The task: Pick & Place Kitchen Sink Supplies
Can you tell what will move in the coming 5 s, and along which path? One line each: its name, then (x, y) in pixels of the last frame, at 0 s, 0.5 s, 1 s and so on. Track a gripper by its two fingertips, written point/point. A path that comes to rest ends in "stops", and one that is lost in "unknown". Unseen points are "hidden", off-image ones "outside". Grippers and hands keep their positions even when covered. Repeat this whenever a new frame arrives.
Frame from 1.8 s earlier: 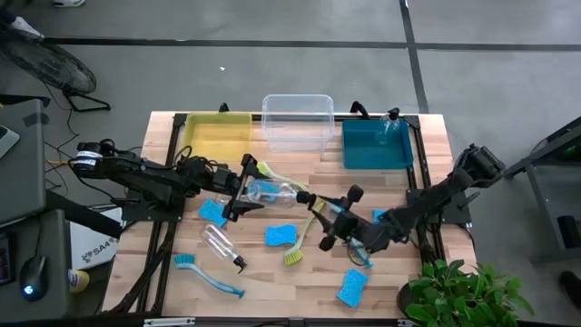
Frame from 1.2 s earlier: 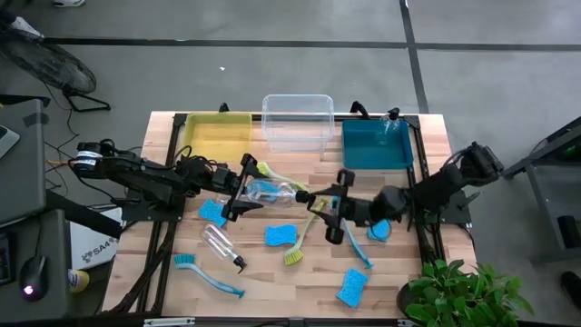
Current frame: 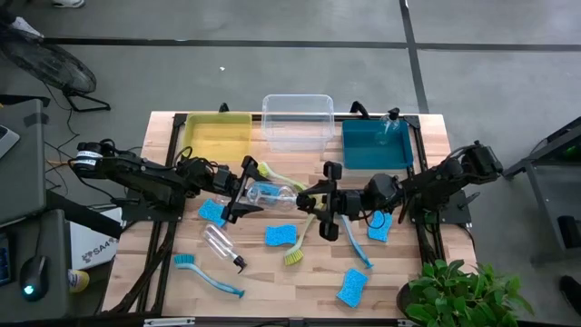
clear pump bottle: (277, 196) (277, 196) (276, 189) (304, 174) (333, 160) (351, 149) (355, 145) (359, 141) (360, 138) stops
robot's left gripper: (272, 181)/(264, 205) (273, 182)/(265, 206) (271, 172)/(265, 201) (259, 163)/(256, 192) (248, 164)/(246, 192) (249, 165)/(246, 193) (249, 167)/(246, 194) (249, 164)/(247, 192) stops
robot's right gripper: (299, 209)/(299, 197) (299, 208)/(299, 197) (295, 194)/(297, 184) (305, 148)/(312, 142) (339, 139)/(347, 136) (348, 140)/(356, 138) (365, 133)/(373, 132) (366, 124)/(374, 124) (366, 122)/(373, 122) (363, 120)/(371, 120) (361, 120)/(370, 120)

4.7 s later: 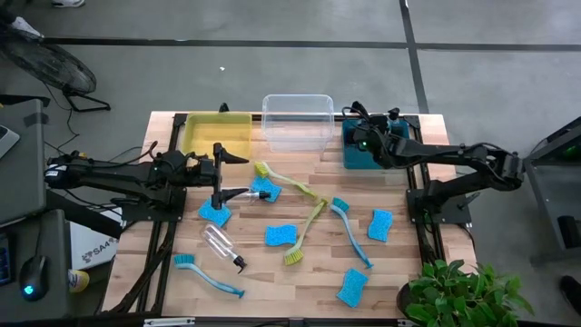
robot's left gripper: (248, 161)/(249, 188) (248, 161)/(249, 187) (248, 161)/(249, 187) (248, 161)/(249, 188) (249, 161)/(249, 188) (249, 162)/(249, 188) (245, 170)/(247, 194) (238, 173)/(242, 195) (231, 180)/(232, 202) stops
robot's right gripper: (362, 120)/(371, 120) (360, 121)/(368, 121) (360, 120)/(371, 120) (359, 119)/(374, 119) (363, 117)/(378, 116) (353, 121)/(368, 117) (337, 147)/(349, 136) (314, 177)/(322, 163) (310, 194)/(317, 179) (312, 198)/(319, 183) (312, 199)/(319, 183)

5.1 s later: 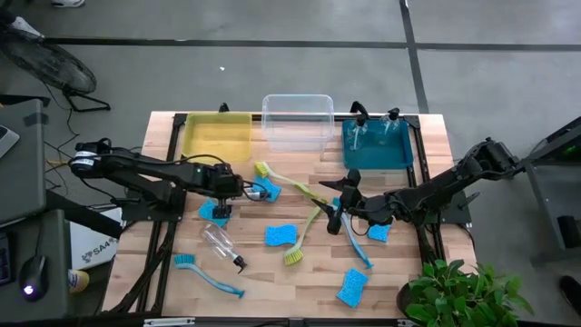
clear pump bottle: (241, 194) (241, 193) (245, 192) (265, 187) (287, 185) stops
robot's left gripper: (233, 182)/(232, 204) (232, 188)/(231, 205) (237, 186)/(237, 203) (260, 178)/(260, 196) (282, 179)/(281, 198) (285, 180)/(283, 199) (288, 180)/(286, 200) (288, 180)/(286, 200) (288, 178)/(285, 202) stops
robot's right gripper: (312, 199)/(319, 183) (312, 199)/(319, 183) (312, 199)/(319, 184) (311, 202)/(318, 186) (311, 199)/(317, 182) (306, 193)/(312, 176) (305, 193)/(308, 179) (305, 191)/(307, 182) (305, 190)/(307, 182) (306, 187)/(309, 179) (306, 186)/(309, 178)

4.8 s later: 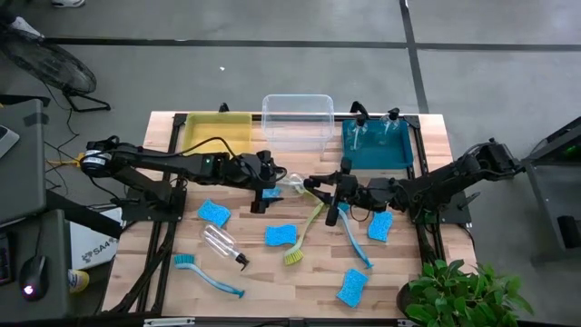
clear pump bottle: (290, 183) (290, 186) (290, 185) (294, 187) (315, 167) (326, 154) (327, 163) (356, 164) (373, 161) (383, 155) (390, 151)
robot's left gripper: (285, 174)/(283, 198) (286, 180)/(283, 205) (287, 177)/(284, 202) (286, 173)/(283, 197) (275, 163)/(275, 187) (270, 163)/(271, 188) stops
robot's right gripper: (306, 186)/(309, 178) (306, 186)/(309, 178) (306, 186)/(309, 178) (308, 186)/(311, 179) (320, 168)/(325, 162) (339, 154)/(345, 149) (331, 161)/(336, 153) (350, 164)/(357, 159) (369, 155)/(376, 151) (382, 141)/(390, 138) (390, 132)/(399, 130)

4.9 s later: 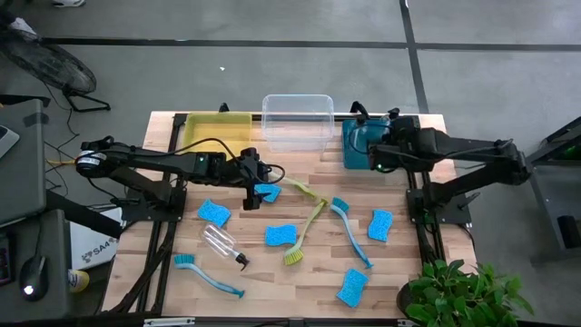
robot's left gripper: (269, 168)/(271, 192) (269, 168)/(270, 192) (268, 168)/(270, 192) (268, 168)/(271, 192) (268, 168)/(272, 192) (268, 167)/(272, 191) (268, 168)/(271, 192) (266, 169)/(270, 192) (253, 174)/(257, 197) (243, 187)/(245, 211) (229, 206)/(227, 229)
robot's right gripper: (389, 133)/(398, 131) (392, 133)/(400, 132) (397, 137)/(405, 138) (402, 133)/(411, 134) (399, 135)/(407, 135) (395, 137)/(405, 137) (394, 137)/(406, 137) (397, 136)/(409, 135) (391, 129)/(401, 127) (371, 127)/(379, 121) (351, 162)/(356, 151)

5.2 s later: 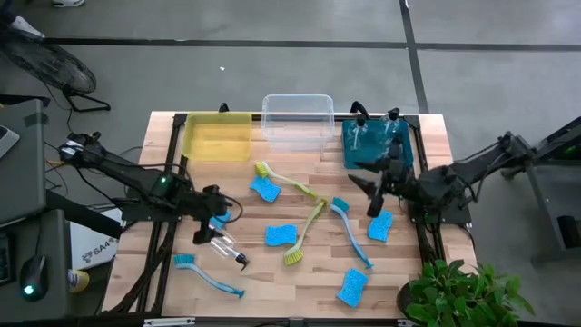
clear pump bottle: (223, 244) (223, 244) (223, 243) (224, 240) (226, 238) (250, 235) (278, 225) (287, 213) (288, 208) stops
robot's left gripper: (226, 213)/(223, 236) (223, 219)/(214, 241) (217, 231)/(204, 251) (220, 230)/(207, 250) (219, 230)/(210, 247) (243, 218)/(237, 237) (282, 208)/(279, 229) (295, 201)/(287, 222) (295, 201)/(287, 222) stops
robot's right gripper: (347, 175)/(352, 163) (344, 193)/(348, 181) (343, 198)/(346, 185) (343, 198)/(346, 185) (343, 200)/(345, 187) (327, 207)/(330, 194) (308, 225)/(311, 211) (309, 219)/(313, 206) (300, 213)/(303, 199) (298, 217)/(299, 197) (297, 220)/(297, 201)

